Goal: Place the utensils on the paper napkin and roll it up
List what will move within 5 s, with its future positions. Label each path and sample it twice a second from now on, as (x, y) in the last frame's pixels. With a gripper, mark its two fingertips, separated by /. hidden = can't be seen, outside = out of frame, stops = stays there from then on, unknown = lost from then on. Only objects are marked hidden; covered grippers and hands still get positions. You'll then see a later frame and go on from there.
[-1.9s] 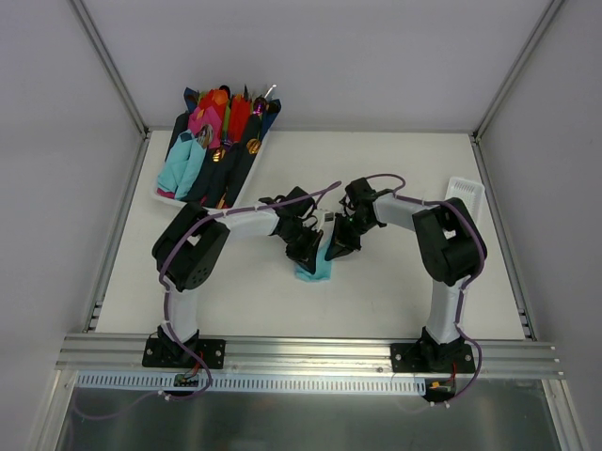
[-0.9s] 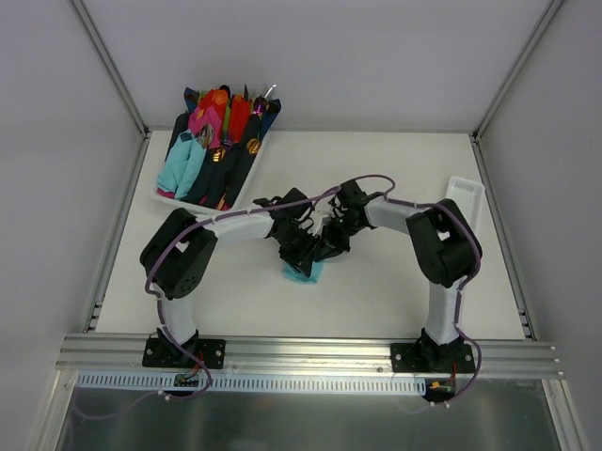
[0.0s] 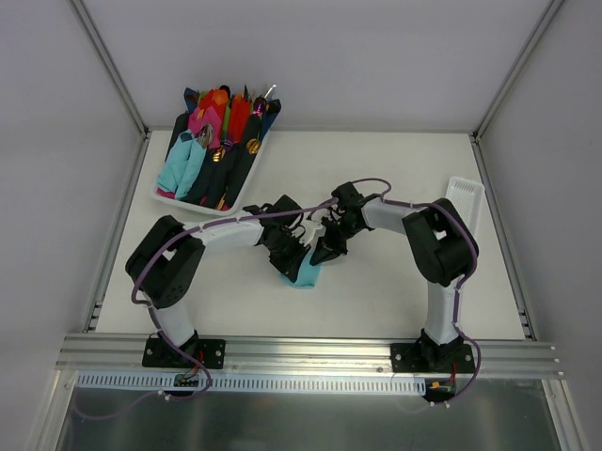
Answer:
teal napkin roll with utensils: (306, 264) (308, 263) (308, 263) (308, 264) (308, 264) (308, 264) (309, 265) (311, 266) (309, 261) (313, 248) (314, 242)
robot's left gripper: (295, 280)/(296, 280) (299, 283)/(299, 283) (300, 283)/(301, 283) (287, 250)/(295, 253) (294, 256)/(306, 259) (302, 260)/(309, 263) (305, 263)/(310, 265) (309, 265)/(310, 265) (306, 259)/(307, 259) (309, 246)/(310, 247) (311, 241)/(312, 241)
robot's right gripper: (312, 263)/(313, 264) (313, 262)/(316, 263) (311, 263)/(313, 264) (311, 267)/(313, 268) (312, 267)/(313, 268) (313, 267)/(314, 268) (314, 268)/(315, 268) (318, 268)/(320, 269) (325, 248)/(337, 254) (319, 239)/(334, 248) (314, 218)/(325, 226)

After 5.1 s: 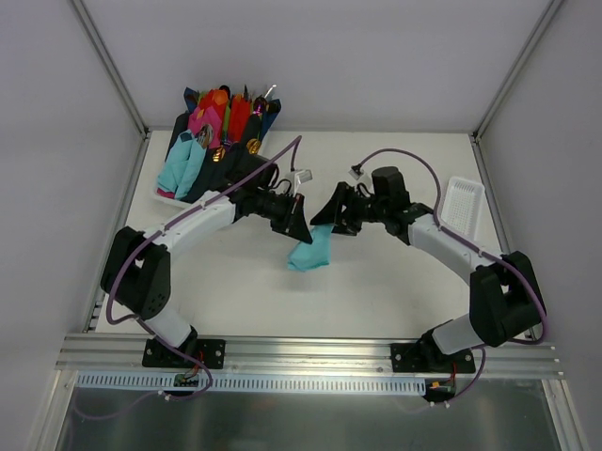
teal napkin roll with utensils: (314, 241) (315, 237) (316, 228) (307, 222) (303, 223) (298, 209) (278, 169) (275, 153) stops
robot's left gripper: (311, 241)/(312, 241) (311, 236)/(312, 236) (296, 219)/(300, 220) (303, 227)/(305, 229) (304, 230)/(304, 230) (296, 215)/(297, 216) (278, 172)/(280, 172) (277, 158)/(278, 157) stops
robot's right gripper: (311, 222)/(322, 229) (312, 225)/(313, 226) (311, 216)/(312, 216) (299, 210)/(300, 210) (293, 211)/(293, 211) (297, 197)/(307, 200) (305, 179)/(319, 183) (282, 177)/(299, 184) (281, 170)/(282, 170) (283, 170)/(284, 170) (298, 177)/(300, 178)

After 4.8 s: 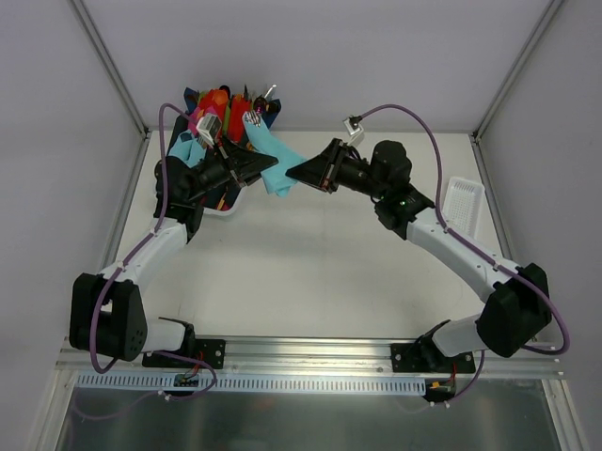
robot's left gripper: (276, 159)/(276, 158) (274, 158)/(274, 157) (269, 163)/(271, 163) (273, 169)/(274, 169) (274, 164)/(275, 164) (277, 167)/(277, 166) stops
robot's right gripper: (288, 171)/(289, 172) (321, 170)/(328, 172) (287, 149)/(303, 146) (264, 173)/(284, 170) (271, 183)/(292, 179) (268, 181)/(288, 177) (272, 180)/(290, 177) (269, 182)/(280, 179) (270, 179)/(277, 177) (269, 177)/(275, 177) (272, 180)/(272, 180)

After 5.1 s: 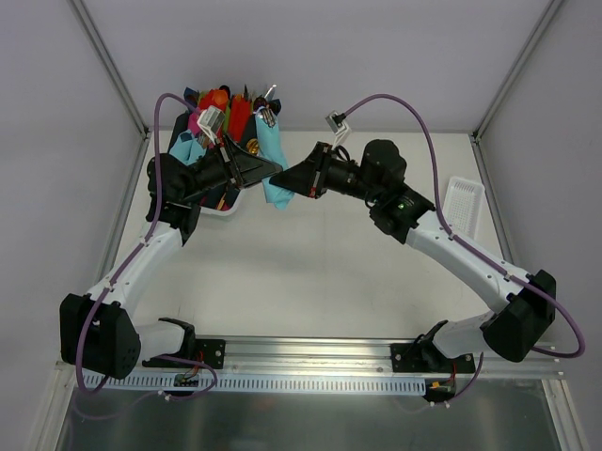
teal napkin roll with utensils: (274, 160) (274, 157) (270, 154) (263, 152) (262, 153) (264, 154) (267, 159) (254, 156) (230, 144) (210, 147) (205, 159)
robot's left gripper: (282, 166)/(282, 165) (262, 156)/(265, 155) (258, 168)/(258, 166) (268, 172)/(264, 172) (267, 166)/(265, 165) (269, 167)/(267, 166) (269, 168)/(268, 166) (270, 170)/(270, 170) (228, 150)/(229, 149) (210, 142)/(211, 143) (206, 166)/(207, 167)
robot's right gripper: (272, 180)/(272, 180) (275, 180)/(275, 180) (270, 170)/(271, 170) (261, 175)/(261, 175) (260, 175)/(260, 175) (263, 178)/(263, 178) (263, 180)/(265, 179) (274, 193)/(282, 189) (297, 194)/(308, 192) (299, 196)/(311, 195) (299, 201)/(312, 200)

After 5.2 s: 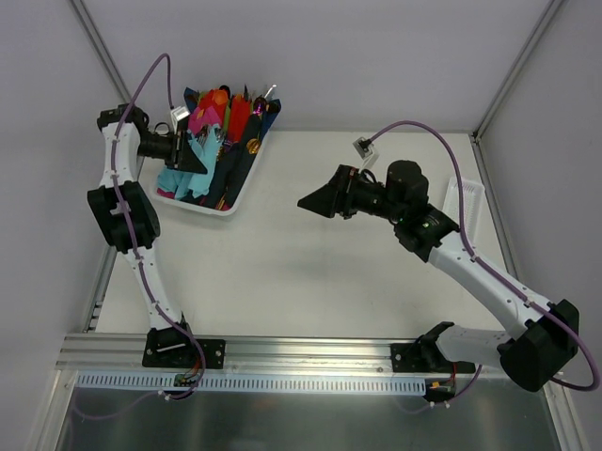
teal napkin roll with utensils: (206, 163) (207, 170) (204, 171) (200, 170) (204, 173) stops
robot's left gripper: (206, 169)/(207, 169) (207, 179)/(208, 180) (203, 180)/(204, 180) (200, 178)/(201, 178) (203, 183)/(205, 183) (204, 183)/(206, 183) (197, 177)/(203, 177) (191, 163)/(197, 164) (200, 180)/(203, 180) (199, 185)/(201, 184) (184, 151)/(190, 152)
robot's right gripper: (299, 202)/(312, 201) (297, 202)/(310, 202) (296, 205)/(309, 206) (296, 206)/(308, 208) (294, 207)/(307, 209) (294, 207)/(307, 209) (294, 208)/(306, 210) (294, 208)/(306, 210) (295, 210)/(307, 212) (297, 213)/(309, 215) (312, 209)/(326, 211)

